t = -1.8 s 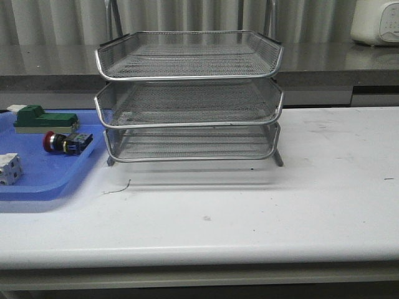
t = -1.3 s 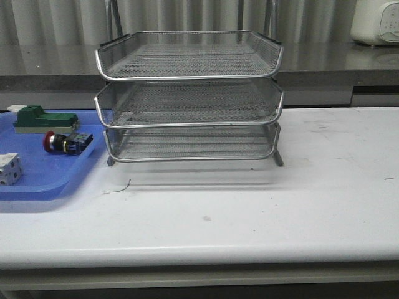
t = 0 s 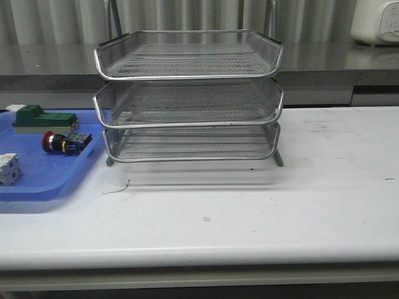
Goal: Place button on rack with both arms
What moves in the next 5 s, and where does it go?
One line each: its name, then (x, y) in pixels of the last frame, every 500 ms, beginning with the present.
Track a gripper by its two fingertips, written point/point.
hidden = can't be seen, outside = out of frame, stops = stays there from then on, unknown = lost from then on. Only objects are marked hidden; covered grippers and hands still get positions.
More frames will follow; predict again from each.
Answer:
silver wire mesh tray: (189, 103) (189, 103) (189, 103) (189, 103) (189, 103) (189, 103) (189, 103) (188, 103) (186, 106) (185, 117) (185, 131)
robot's right gripper: outside outside outside outside (348, 91)/(394, 113) (277, 85)/(304, 112) (266, 96)/(282, 114) (269, 104)/(273, 109) (269, 106)/(273, 110) (282, 122)/(286, 126) (298, 153)/(303, 158)

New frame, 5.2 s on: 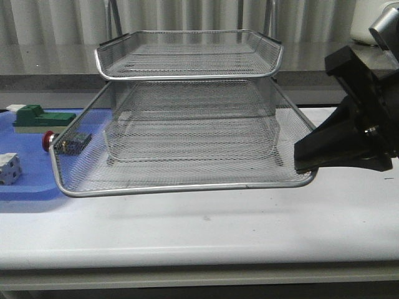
robot's left gripper: outside outside outside outside outside outside outside outside (30, 108)/(49, 123) (57, 129)/(73, 143) (64, 136)/(79, 150)
robot's right gripper: (299, 156)/(304, 161) (311, 93)/(342, 127) outside outside outside outside stops

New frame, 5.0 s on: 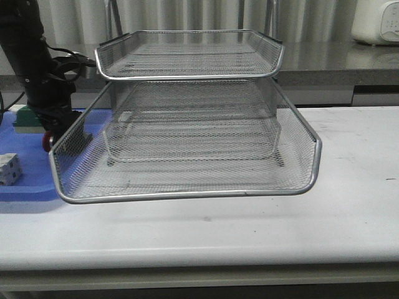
red push button switch: (67, 143) (66, 143) (50, 144) (37, 118) (28, 75) (20, 31) (110, 56) (177, 118) (178, 124) (179, 130) (180, 136)
robot's left gripper: (64, 136)/(79, 150) (69, 142)/(82, 154) (58, 145)/(65, 151) (43, 124)/(51, 128) (14, 83)/(27, 86) (1, 40)/(15, 43) (131, 46)/(143, 49) (185, 124)/(198, 132) (186, 138)/(205, 150) (180, 120)/(203, 133) (180, 87)/(190, 92)

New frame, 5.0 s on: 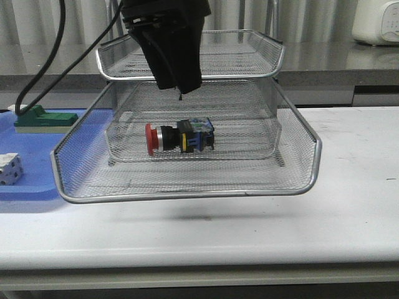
red push button switch: (180, 136) (180, 136) (180, 136) (180, 136) (180, 136) (180, 136) (180, 136) (180, 136) (180, 136) (181, 135) (183, 118)
silver wire mesh tray: (186, 140) (186, 140) (186, 140) (186, 140) (186, 140) (186, 140) (186, 140) (186, 140) (186, 140) (187, 138) (188, 123)
robot's left gripper: (180, 87)/(190, 92) (130, 53)/(130, 53) outside outside outside stops
robot's right gripper: outside outside outside outside outside outside outside (325, 65)/(325, 65) (183, 224)/(183, 224) (175, 232)/(175, 232) (178, 211)/(178, 211)

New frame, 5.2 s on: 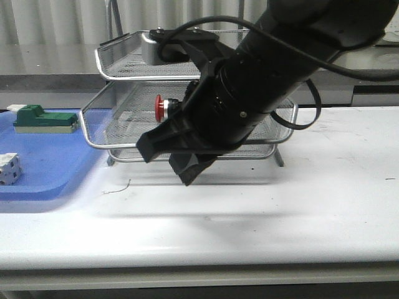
red push button switch: (183, 107) (186, 95) stops
silver wire mesh tray: (189, 113) (190, 102) stops
robot's right gripper: (174, 166)/(174, 166) (177, 144)/(177, 144) (176, 146)/(176, 146) (234, 71)/(234, 71) (372, 53)/(372, 53) outside outside stops

